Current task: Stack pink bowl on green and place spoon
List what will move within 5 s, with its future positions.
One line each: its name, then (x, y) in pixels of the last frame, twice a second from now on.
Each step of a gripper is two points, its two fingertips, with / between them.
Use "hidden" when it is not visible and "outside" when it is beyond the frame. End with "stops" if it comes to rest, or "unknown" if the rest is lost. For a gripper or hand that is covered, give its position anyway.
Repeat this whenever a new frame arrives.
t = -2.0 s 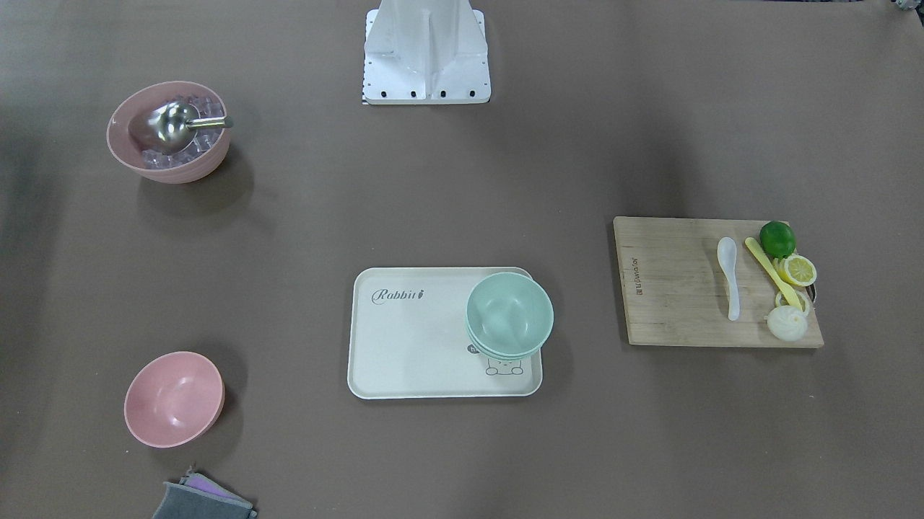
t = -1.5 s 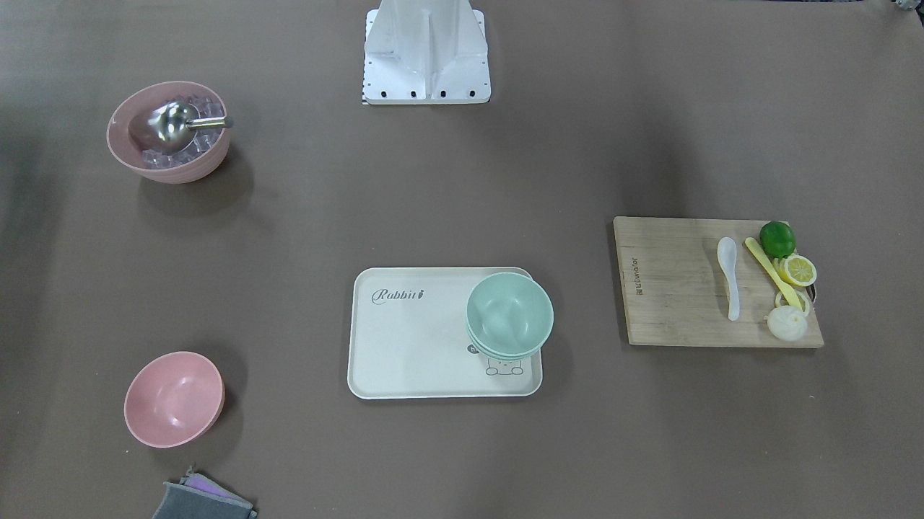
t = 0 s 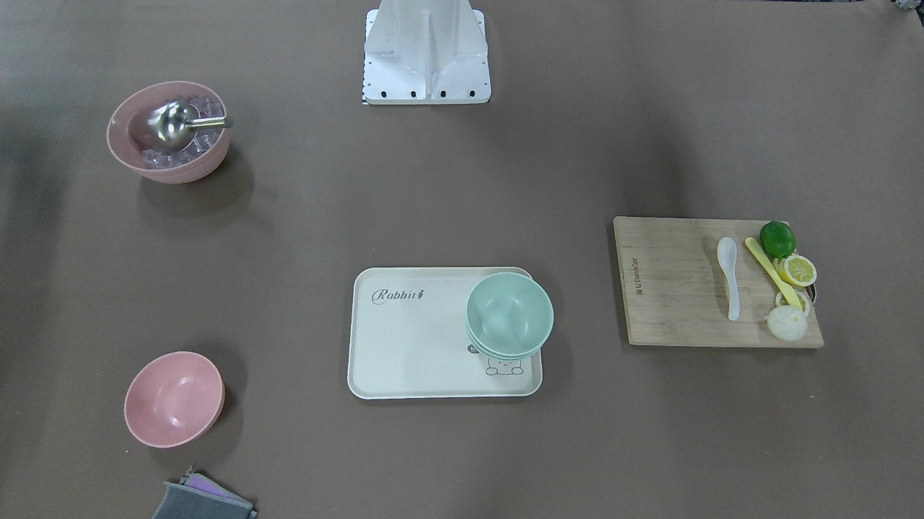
robot's left gripper: outside outside outside outside outside outside outside outside outside outside outside/(909, 240)

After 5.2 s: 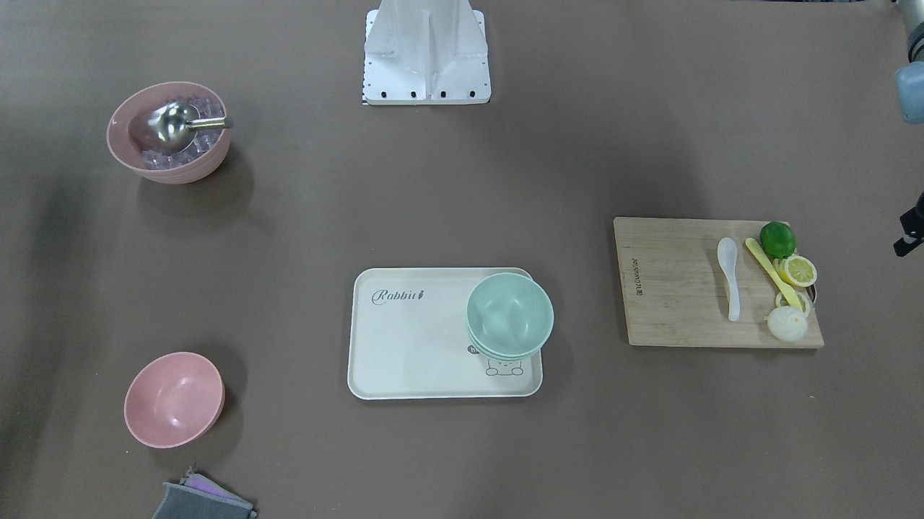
empty pink bowl: (175, 399) (175, 399) (175, 399) (174, 399) (174, 397) (178, 394) (185, 391) (218, 380) (267, 362) (289, 351) (299, 343)
robot's left gripper: outside/(898, 252) outside/(872, 263) outside/(870, 268) outside/(870, 272) outside/(870, 275) outside/(870, 276) (911, 294)/(849, 278) (813, 289)/(759, 276) (774, 283)/(725, 274) (767, 287)/(721, 279) (759, 293)/(718, 285)
robot's right gripper: outside (71, 341)/(7, 347) (117, 385)/(60, 387) (155, 384)/(105, 384) (153, 383)/(122, 383) (136, 386)/(133, 386) (140, 387)/(138, 387) (185, 377)/(183, 377) (230, 362)/(228, 362) (253, 351)/(251, 351) (262, 346)/(260, 346)

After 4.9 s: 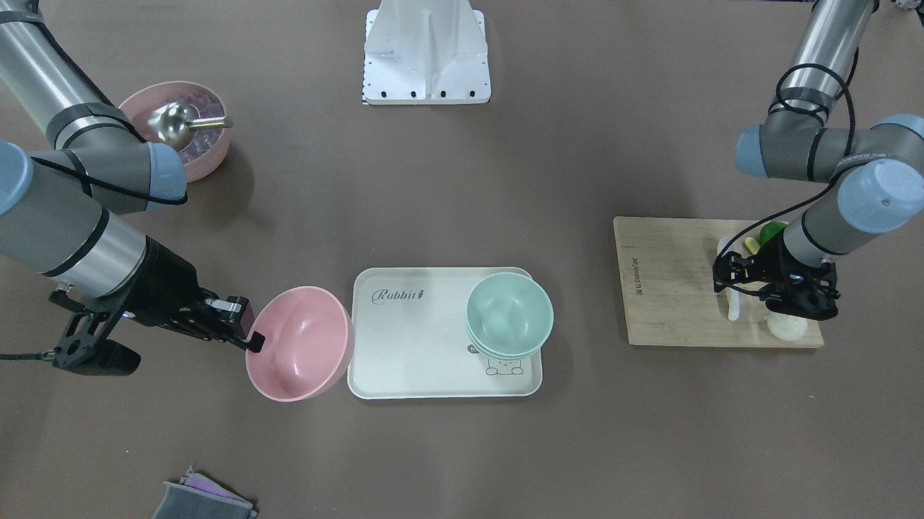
empty pink bowl: (299, 343) (301, 343) (303, 343) (301, 340) (326, 332) (382, 319) (436, 310) (490, 301) (508, 300) stops
white spoon: (729, 275) (729, 275) (729, 275) (728, 272) (736, 265) (748, 260) (749, 266) (749, 272) stops
robot's left gripper: (761, 293)/(718, 284) (749, 292)/(723, 288) (740, 291)/(723, 287) (736, 289)/(724, 287) (732, 279)/(722, 277) (758, 276)/(748, 275) (757, 286)/(746, 284) (754, 291)/(743, 290) stops
robot's right gripper: (261, 346)/(259, 346) (265, 346)/(263, 346) (265, 345)/(263, 345) (265, 345)/(262, 345) (273, 337)/(271, 337) (370, 319)/(368, 320) (459, 302)/(457, 303) (469, 300)/(467, 300) stops

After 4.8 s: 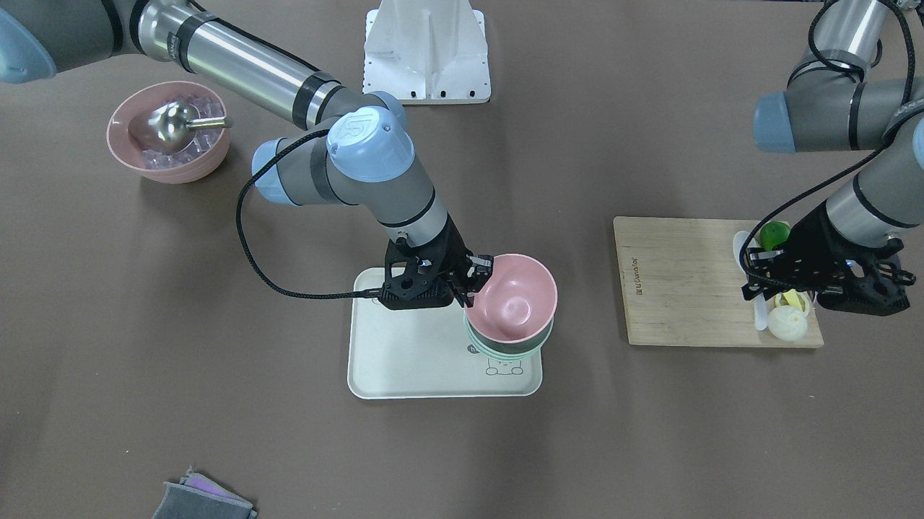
white spoon: (751, 277) (751, 278) (752, 279) (709, 284) (644, 293) (555, 319) (521, 330) stops
robot's left gripper: (756, 295)/(745, 294) (756, 296)/(746, 295) (757, 297)/(746, 296) (747, 301)/(737, 300) (639, 312)/(629, 309) (558, 351)/(547, 347) (518, 345)/(508, 341) (523, 340)/(511, 336) (576, 322)/(522, 310) (740, 326)/(678, 315) (915, 301)/(848, 295)
robot's right gripper: (471, 303)/(469, 303) (472, 303)/(470, 304) (480, 307)/(456, 310) (494, 302)/(439, 309) (458, 309)/(403, 315) (394, 313)/(341, 320) (364, 319)/(311, 326) (361, 322)/(308, 328) (343, 328)/(290, 333) (178, 339)/(116, 347) outside

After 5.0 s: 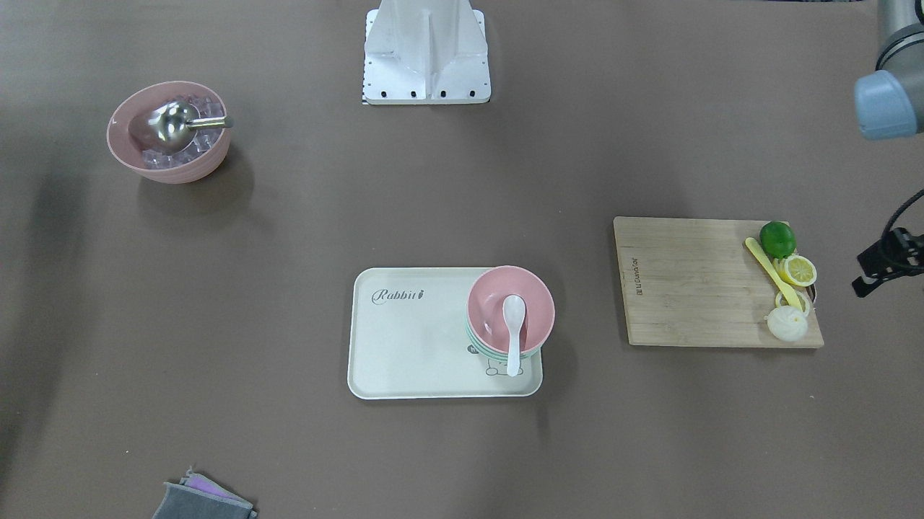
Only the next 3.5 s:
robot's left gripper: (921, 299)/(854, 292) outside/(912, 264) outside/(916, 255) outside/(916, 244) outside/(917, 237) outside outside outside

